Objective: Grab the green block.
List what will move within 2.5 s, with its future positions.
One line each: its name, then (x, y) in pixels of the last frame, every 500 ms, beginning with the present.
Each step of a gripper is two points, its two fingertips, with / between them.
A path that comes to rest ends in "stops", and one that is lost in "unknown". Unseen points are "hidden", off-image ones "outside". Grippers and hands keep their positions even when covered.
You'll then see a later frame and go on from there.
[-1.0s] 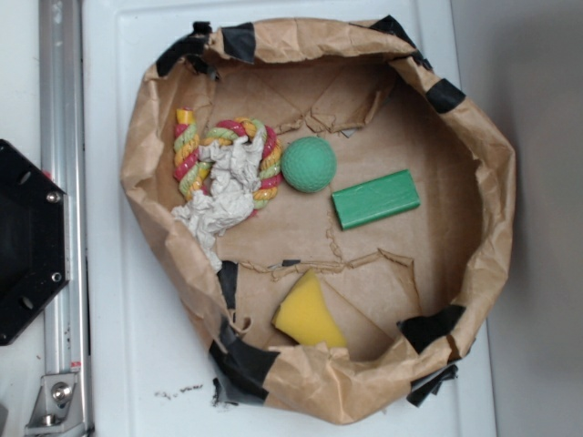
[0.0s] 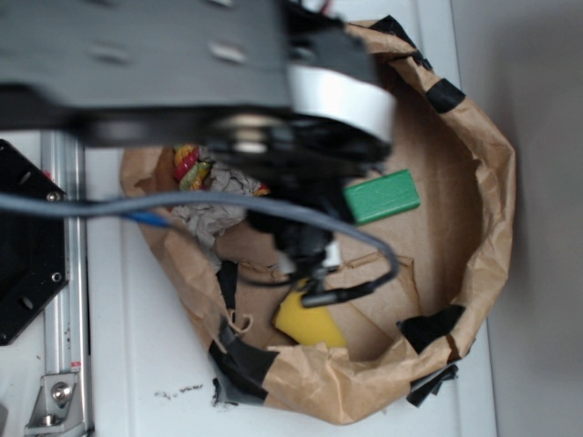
green block: (375, 199) (377, 206) (379, 212) (378, 209) (376, 196) (383, 164)
black robot gripper: (308, 244)/(282, 137) (340, 246)/(318, 156) (372, 247)/(353, 176) (384, 228)/(371, 189) (382, 217)/(369, 175) (387, 189)/(373, 140)

